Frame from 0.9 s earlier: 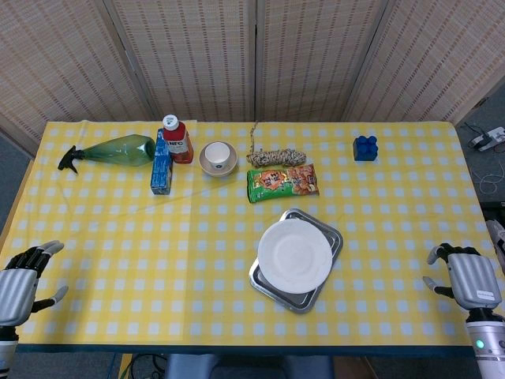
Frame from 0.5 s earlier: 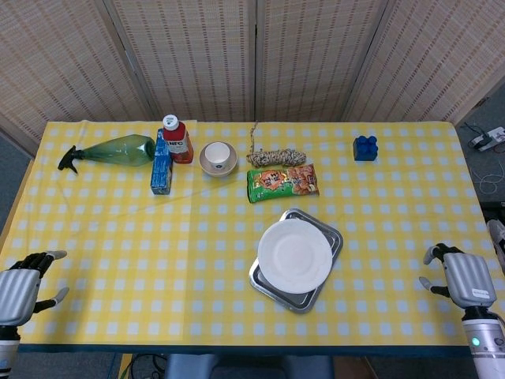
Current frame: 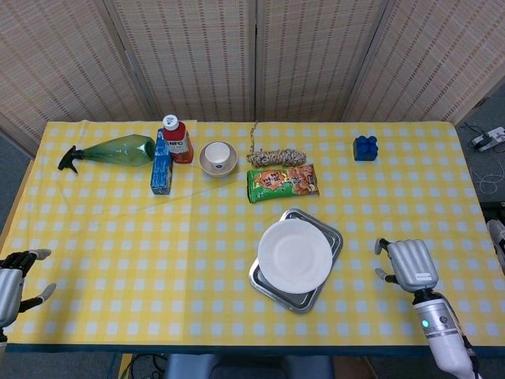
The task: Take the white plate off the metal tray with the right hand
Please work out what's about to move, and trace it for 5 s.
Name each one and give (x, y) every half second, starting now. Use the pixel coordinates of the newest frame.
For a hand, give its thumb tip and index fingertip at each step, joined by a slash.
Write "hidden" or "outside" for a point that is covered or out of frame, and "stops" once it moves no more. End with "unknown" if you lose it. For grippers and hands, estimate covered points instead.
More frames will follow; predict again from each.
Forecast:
white plate: (295, 256) (295, 256) (295, 256) (295, 256) (295, 256) (295, 255) (295, 253) (295, 248) (296, 242) stops
left hand: (54, 285)/(50, 252) (36, 280)/(28, 249) (30, 279)/(21, 247) (12, 277)/(0, 247) (6, 278)/(0, 247) outside outside (2, 278)/(0, 247) (3, 278)/(0, 248) (5, 279)/(0, 248) (9, 280)/(0, 249)
right hand: (376, 270)/(377, 253) (333, 275)/(329, 259) (317, 288)/(312, 273) (308, 291)/(303, 277) (306, 296)/(301, 283) (306, 294)/(301, 282) (306, 289)/(301, 277) (306, 283)/(302, 271) (304, 277)/(303, 268) (303, 272)/(303, 267) (305, 267)/(305, 264)

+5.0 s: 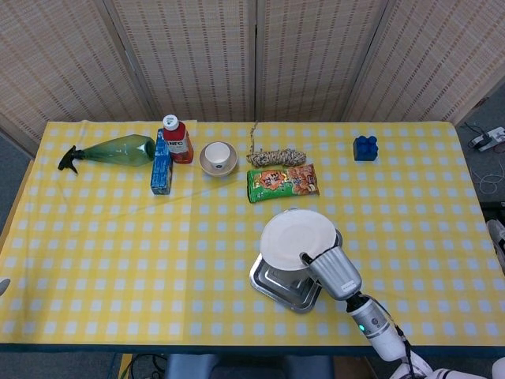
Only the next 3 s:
white plate: (298, 240) (305, 229) (283, 225) (248, 223) (221, 226) (219, 233) (221, 236)
right hand: (305, 267)/(305, 264) (313, 255)/(310, 249) (294, 252)/(290, 245) (260, 244)/(255, 238) (235, 242)/(228, 237) (231, 244)/(222, 237) (239, 247)/(217, 223)

